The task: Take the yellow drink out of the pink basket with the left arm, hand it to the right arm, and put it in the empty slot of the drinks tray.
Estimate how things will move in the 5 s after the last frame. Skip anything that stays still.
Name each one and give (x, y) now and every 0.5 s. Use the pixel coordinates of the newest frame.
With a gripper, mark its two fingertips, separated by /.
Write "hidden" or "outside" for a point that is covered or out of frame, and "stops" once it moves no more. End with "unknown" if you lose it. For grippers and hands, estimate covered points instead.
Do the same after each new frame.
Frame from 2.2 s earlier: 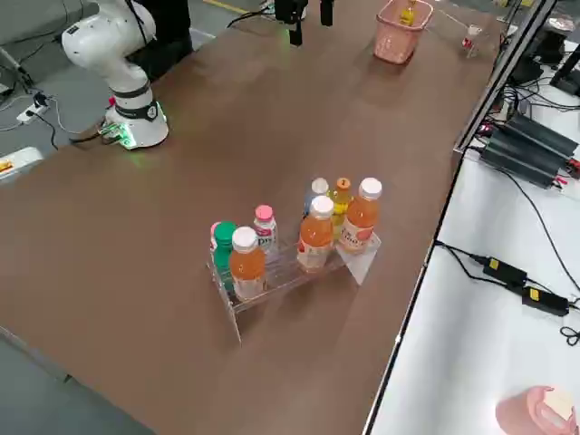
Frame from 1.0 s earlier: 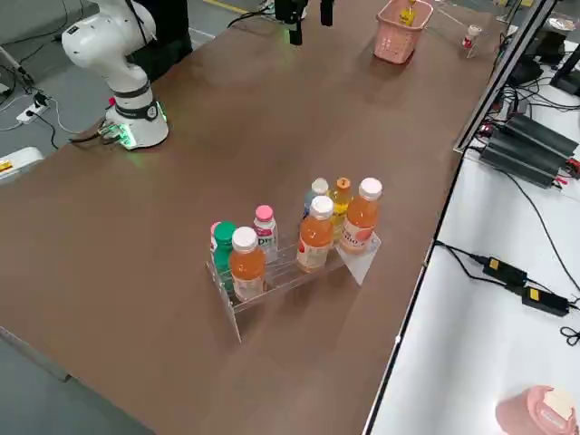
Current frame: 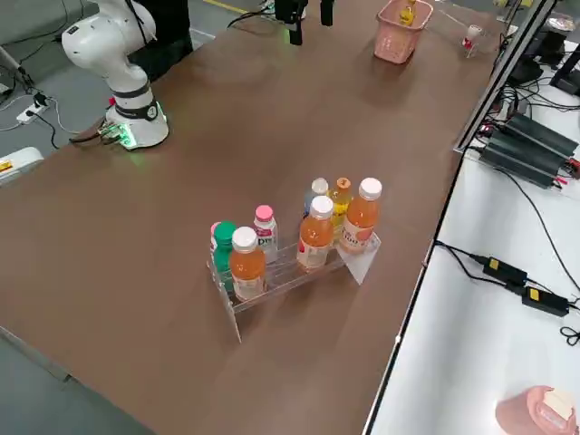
robot's left gripper: outside outside outside outside outside (430, 2)/outside (429, 4)/outside (427, 7)/outside (420, 15)/(422, 7) (415, 11)/(417, 3) (412, 10)/(414, 2)

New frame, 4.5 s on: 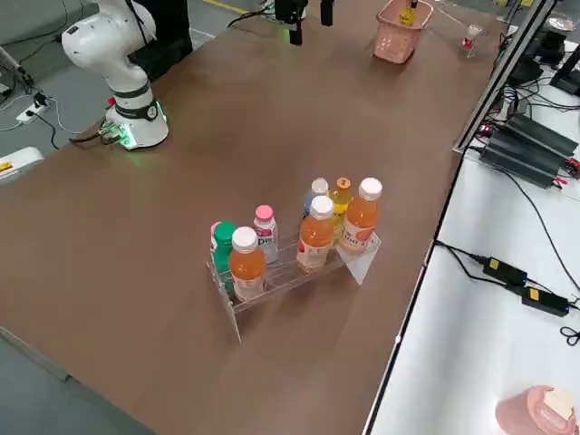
yellow drink bottle: (404, 26) (404, 26) (404, 26) (404, 26) (404, 26) (404, 26) (404, 26) (404, 26) (405, 24) (412, 14) (418, 3)
robot's left gripper: (415, 11)/(417, 3) (412, 10)/(414, 2) (412, 10)/(414, 3) (412, 10)/(414, 4) (412, 11)/(414, 5) (412, 11)/(413, 6) (412, 10)/(413, 7) (412, 10)/(413, 7) (412, 10)/(413, 7) outside outside

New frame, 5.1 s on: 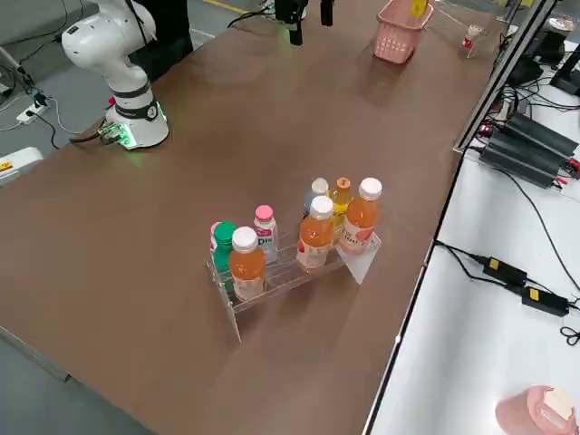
yellow drink bottle: (420, 1) hidden hidden hidden hidden (383, 15) (374, 27) (369, 39) (365, 52) (361, 60) (355, 67)
robot's left gripper: outside outside outside outside outside outside (381, 6)/(382, 2) (377, 24)/(378, 19) (370, 32)/(370, 27) (366, 43)/(366, 39) (363, 52)/(363, 47)

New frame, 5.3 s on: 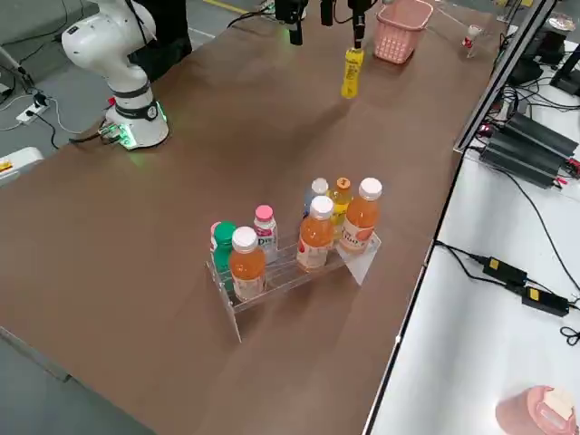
yellow drink bottle: (352, 71) (352, 77) (353, 83) stops
robot's left gripper: (357, 52)/(357, 47) (355, 58)/(354, 54) (355, 64)/(354, 59) (359, 62)/(356, 51) (379, 40)/(375, 28) (409, 1)/outside outside outside outside stops
robot's right gripper: (297, 45)/(325, 27) (297, 45)/(325, 27) (297, 45)/(325, 27) (297, 45)/(326, 27) (298, 45)/(326, 27) (300, 42)/(327, 25) (323, 14)/outside outside (341, 4)/outside (351, 28)/(348, 14) (354, 50)/(352, 37)

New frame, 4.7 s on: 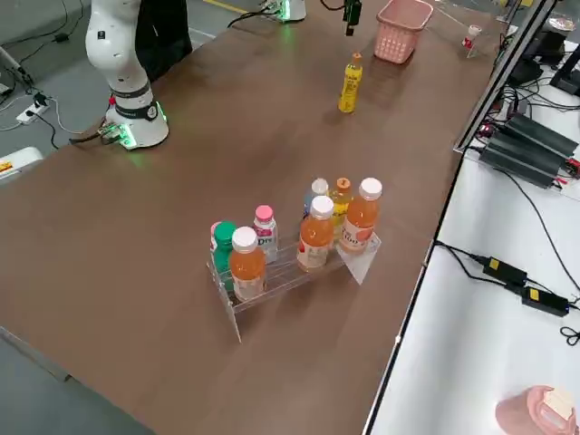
yellow drink bottle: (351, 85) (351, 85) (351, 85) (352, 85) (354, 86) (356, 87) (358, 83) (351, 82) (332, 86) (304, 109) (298, 129)
robot's right gripper: (350, 35)/(347, 22) (356, 60)/(355, 48) (360, 68)/(360, 55) (358, 68)/(358, 57) (357, 67)/(356, 60) (357, 67)/(357, 62) (365, 55)/(365, 50) (362, 55)/(365, 50) (336, 56)/(343, 51) (306, 77)/(317, 72) (266, 87)/(279, 82)

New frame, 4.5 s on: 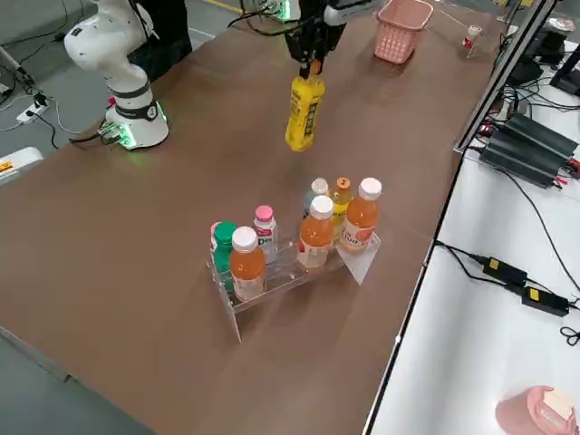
yellow drink bottle: (304, 109) (298, 129) (291, 150) (285, 170) (285, 187) (288, 196) (291, 205) (292, 211) (292, 216) (293, 221) (292, 224)
robot's right gripper: (306, 77)/(317, 72) (266, 87)/(279, 82) (283, 108)/(296, 102) (280, 135)/(294, 129) (280, 155)/(294, 149) (288, 166)/(302, 159) (286, 175)/(299, 168) (292, 181)/(306, 174) (290, 192)/(303, 185) (295, 196)/(307, 189) (293, 200)/(305, 193)

